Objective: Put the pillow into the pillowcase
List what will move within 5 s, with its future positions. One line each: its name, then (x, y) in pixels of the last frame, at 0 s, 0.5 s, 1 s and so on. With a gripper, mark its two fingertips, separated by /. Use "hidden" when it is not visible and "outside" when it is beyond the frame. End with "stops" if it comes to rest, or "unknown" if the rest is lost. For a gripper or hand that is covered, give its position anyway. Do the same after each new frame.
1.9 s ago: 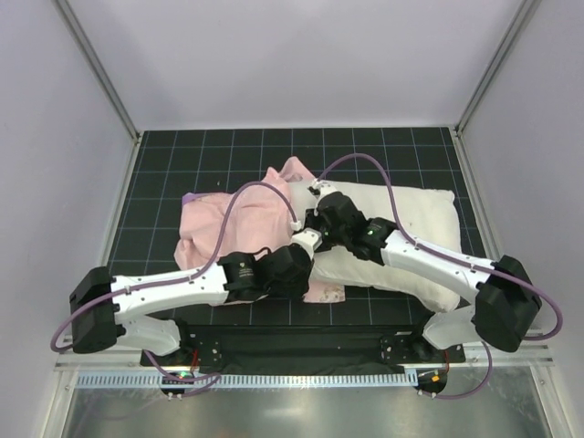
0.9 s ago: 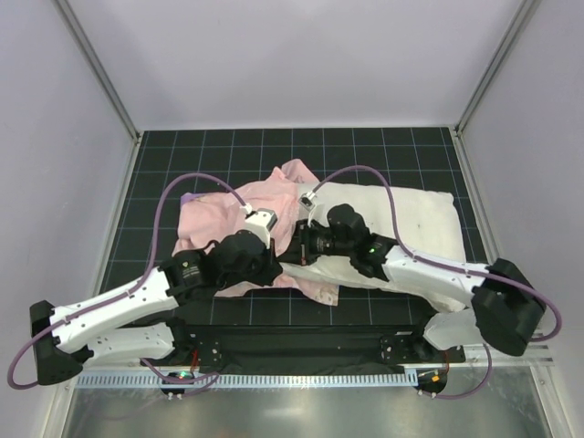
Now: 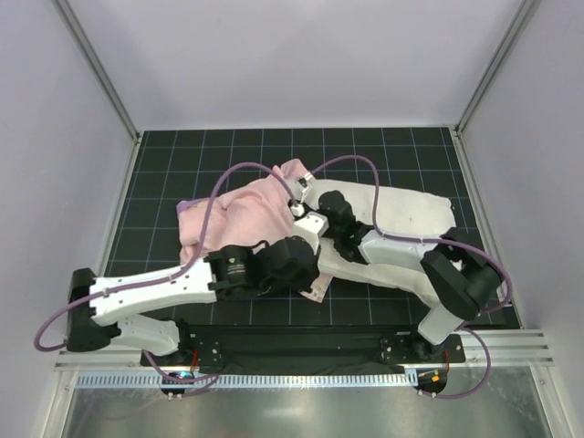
white pillow: (360, 236) (361, 241) (361, 243) (361, 244) (361, 245) (360, 246) (355, 249) (358, 249) (355, 250) (339, 257) (333, 257)
pink and purple Elsa pillowcase: (250, 231) (248, 237) (249, 244) (249, 251) (249, 254) (249, 254) (249, 252) (245, 254) (245, 255) (241, 240) (238, 243)
robot's left gripper: (319, 273)/(319, 273) (311, 276)/(311, 276) (309, 267)/(335, 280) (271, 207)/(302, 213) (281, 212)/(284, 212) (279, 197)/(279, 197) (325, 185)/(326, 185) (293, 192)/(293, 192) (299, 190)/(299, 190) (318, 176)/(318, 176) (307, 202)/(309, 202)
robot's right gripper: (263, 232)/(263, 232) (290, 214)/(300, 216) (333, 211)/(347, 215) (322, 220)/(335, 222) (320, 215)/(334, 217) (301, 208)/(302, 208) (278, 235)/(279, 235) (319, 205)/(343, 210) (328, 223)/(329, 223) (306, 233)/(307, 233) (306, 231)/(326, 229)

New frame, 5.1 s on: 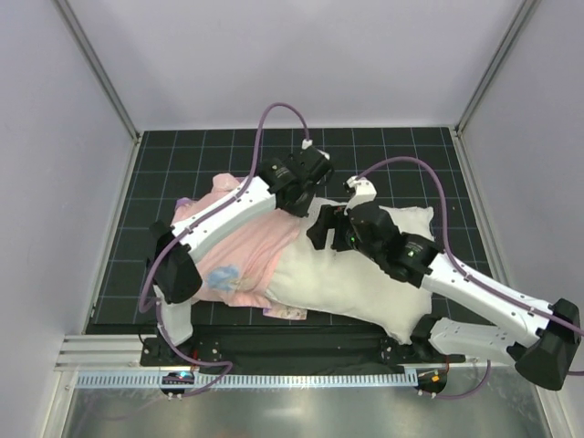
white pillow: (332, 257) (331, 256) (331, 255) (333, 251) (331, 254) (335, 255) (340, 234) (334, 213) (334, 213) (334, 213) (339, 221)
pink and purple Elsa pillowcase: (237, 244) (234, 240) (234, 238) (235, 231) (231, 237) (234, 259) (246, 248) (245, 219) (244, 216) (241, 215) (260, 231)
robot's left gripper: (294, 209)/(299, 211) (262, 203)/(291, 214) (238, 267)/(272, 280) (232, 268)/(266, 272) (258, 250)/(258, 250) (249, 208)/(249, 208) (283, 178)/(302, 182) (251, 146)/(289, 153) (270, 227)/(300, 244) (279, 216)/(282, 217) (314, 204)/(315, 204)
robot's right gripper: (309, 231)/(336, 228) (358, 236)/(388, 240) (336, 274)/(361, 266) (311, 298)/(339, 279) (322, 270)/(323, 269) (338, 222)/(339, 221) (335, 195)/(336, 195) (343, 171)/(344, 171) stops

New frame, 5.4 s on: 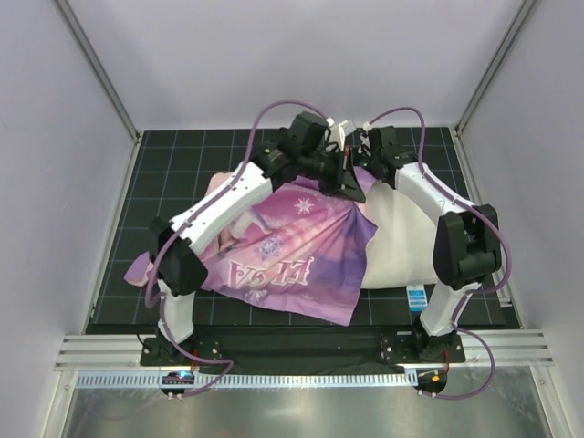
pink and purple Elsa pillowcase: (277, 245) (272, 237) (273, 235) (281, 231) (275, 230) (273, 230) (285, 223) (297, 233) stops
robot's left gripper: (364, 198)/(364, 198) (315, 175)/(316, 175) (327, 166)/(327, 166) (377, 181)/(377, 181) (328, 145)/(330, 145) (337, 151)/(339, 150) (358, 147)/(359, 146) (339, 161)/(362, 152) (224, 164)/(254, 151) (204, 238)/(231, 224) (223, 227)/(223, 227)
robot's right gripper: (332, 185)/(336, 187) (372, 165)/(387, 173) (363, 211)/(366, 212) (342, 221)/(343, 222) (346, 221)/(363, 228) (340, 242)/(350, 244) (369, 226)/(370, 226) (403, 236)/(404, 237) (410, 235)/(411, 235) stops

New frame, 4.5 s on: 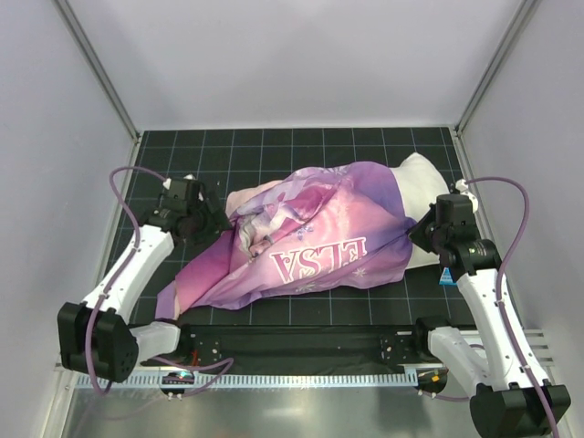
white pillow: (352, 224) (352, 224) (356, 222) (359, 223) (361, 223) (335, 216) (308, 210) (301, 208) stops
pink and purple Elsa pillowcase: (296, 235) (295, 235) (286, 235) (286, 237) (286, 238) (265, 221) (243, 204) (237, 199) (235, 199) stops
robot's left gripper: (207, 239)/(231, 227) (217, 221)/(217, 221) (149, 211)/(172, 186) (251, 205)/(285, 201) (276, 241)/(309, 243) (240, 180)/(273, 173) (284, 207)/(318, 219) (301, 211)/(326, 224) (276, 199)/(293, 207) (293, 205)/(293, 205) (300, 209)/(301, 209)
robot's right gripper: (410, 232)/(411, 232) (412, 231)/(413, 232) (416, 231)/(417, 232) (408, 218)/(434, 236) (436, 208)/(459, 231) (350, 237)/(366, 243) (341, 242)/(359, 245) (367, 237)/(388, 241) (365, 240)/(386, 243) (338, 237)/(355, 237) (302, 233)/(304, 233)

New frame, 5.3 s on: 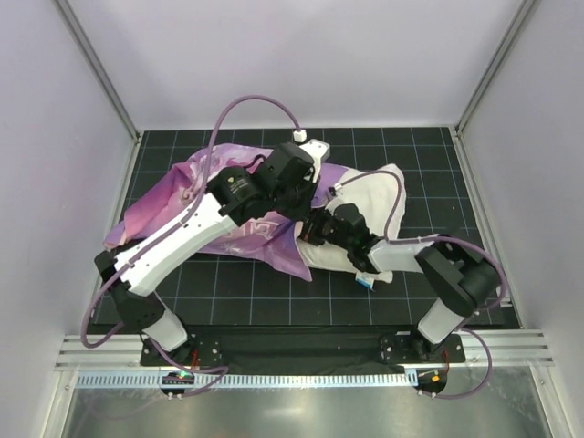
pink and purple Elsa pillowcase: (233, 203) (246, 198) (242, 202) (238, 204) (237, 207) (237, 208) (237, 208) (244, 209) (256, 206) (259, 208) (261, 209)
robot's left gripper: (311, 211)/(311, 212) (363, 234)/(363, 234) (307, 215)/(307, 215) (282, 222)/(283, 222) (266, 196)/(298, 204) (306, 185)/(327, 198) (299, 188)/(299, 189) (332, 174)/(332, 174) (386, 177)/(386, 177) (369, 160)/(369, 160) (368, 157)/(368, 157)
robot's right gripper: (287, 229)/(288, 229) (272, 222)/(272, 222) (286, 222)/(287, 223) (330, 200)/(346, 205) (368, 189)/(390, 198) (365, 192)/(386, 199) (363, 191)/(384, 197) (341, 187)/(351, 192) (311, 190)/(312, 191) (332, 180)/(335, 188) (377, 180)/(395, 192)

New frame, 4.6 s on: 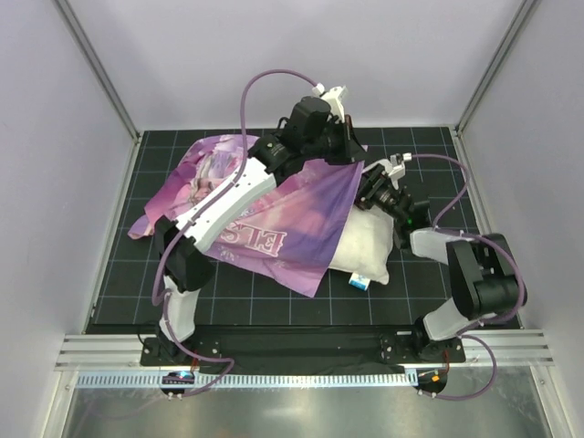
white pillow: (301, 212) (307, 214) (316, 219) (317, 210) (398, 209) (466, 189) (391, 216) (312, 244) (287, 255) (287, 255) (292, 256)
pink and purple Elsa pillowcase: (259, 208) (261, 209) (272, 210) (275, 200) (340, 196) (429, 230) (421, 240) (400, 237) (392, 235) (392, 235) (386, 229)
robot's left gripper: (368, 157)/(368, 157) (370, 159)/(370, 159) (397, 184)/(397, 184) (406, 193)/(406, 193) (464, 165)/(464, 165) (494, 144)/(494, 144) (290, 188)/(290, 188) (210, 203)/(225, 189) (207, 241)/(228, 226) (209, 260)/(230, 244) (228, 266)/(242, 254)
robot's right gripper: (335, 180)/(339, 188) (385, 185)/(404, 198) (383, 221)/(395, 235) (363, 216)/(365, 218) (420, 177)/(424, 178) (486, 147)/(491, 146) (309, 200)/(312, 198) (253, 221)/(270, 211) (323, 201)/(340, 198) (340, 209)/(355, 204) (354, 202)/(355, 201)

